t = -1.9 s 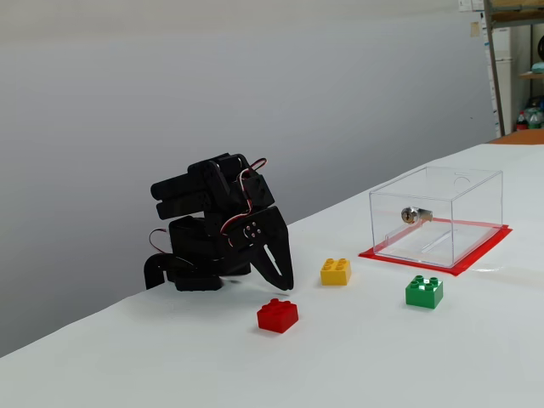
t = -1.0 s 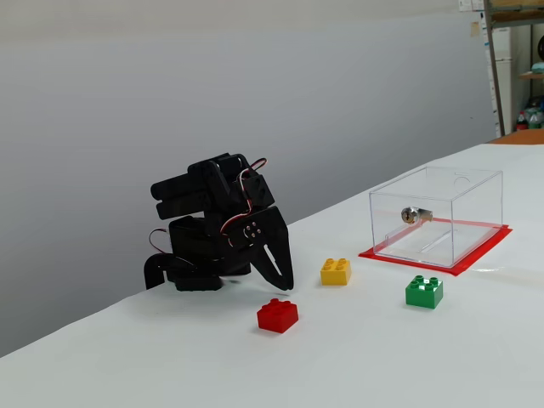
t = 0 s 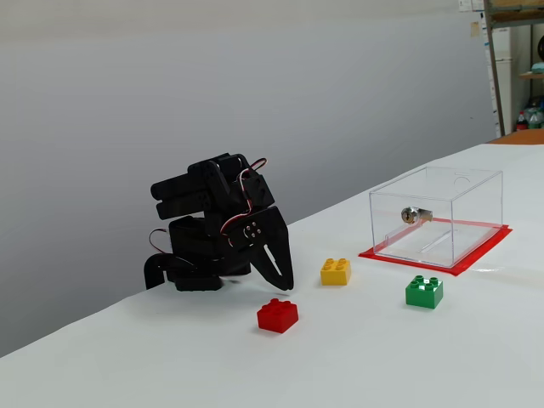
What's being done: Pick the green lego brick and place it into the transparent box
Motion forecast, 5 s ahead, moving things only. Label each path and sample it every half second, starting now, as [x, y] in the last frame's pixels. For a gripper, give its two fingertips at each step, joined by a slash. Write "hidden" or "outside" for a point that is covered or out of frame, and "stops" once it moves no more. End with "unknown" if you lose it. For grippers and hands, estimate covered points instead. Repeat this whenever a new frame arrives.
gripper: [289, 288]/[289, 288] [289, 288]/[289, 288] [294, 273]/[294, 273] [311, 248]/[311, 248] [339, 223]/[339, 223] [382, 219]/[382, 219] [407, 237]/[407, 237] [422, 249]/[418, 255] [424, 256]/[413, 276] [419, 281]/[407, 302] [426, 289]/[416, 311]

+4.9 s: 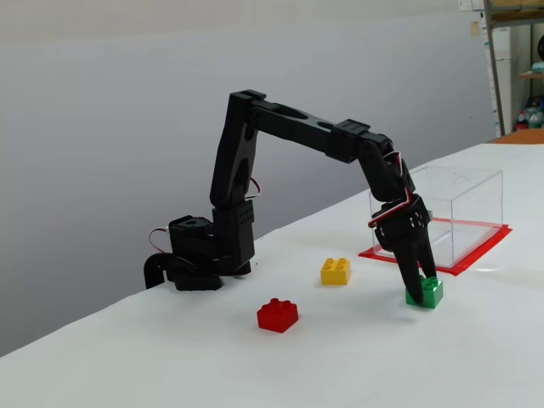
green lego brick: [424, 292] [424, 293] [426, 293] [426, 255] [401, 189] [386, 161] [399, 130] [411, 136] [424, 142] [434, 147] [423, 219]
gripper: [428, 284]/[418, 306] [425, 292]/[414, 314] [425, 294]/[420, 304] [432, 263]/[427, 273] [407, 200]/[405, 205] [396, 174]/[394, 177] [401, 144]/[407, 145] [408, 132]/[418, 132] [421, 150]/[433, 151] [420, 155]/[432, 156] [420, 155]/[441, 156]

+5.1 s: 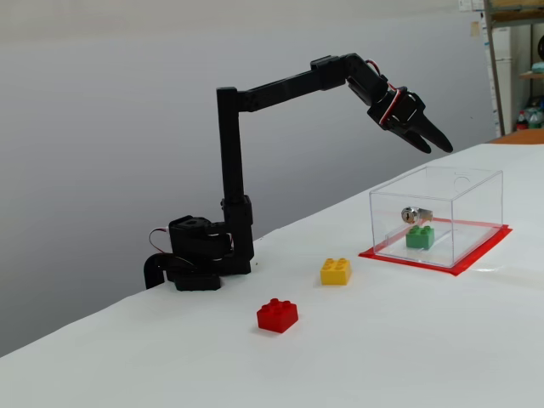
gripper: [420, 155]/[440, 157] [410, 150]/[422, 150] [385, 140]/[385, 140] [342, 148]/[341, 148] [315, 163]/[314, 163] [315, 202]/[315, 202] [316, 249]/[315, 250] [311, 275]/[311, 275] [295, 285]/[294, 285] stops

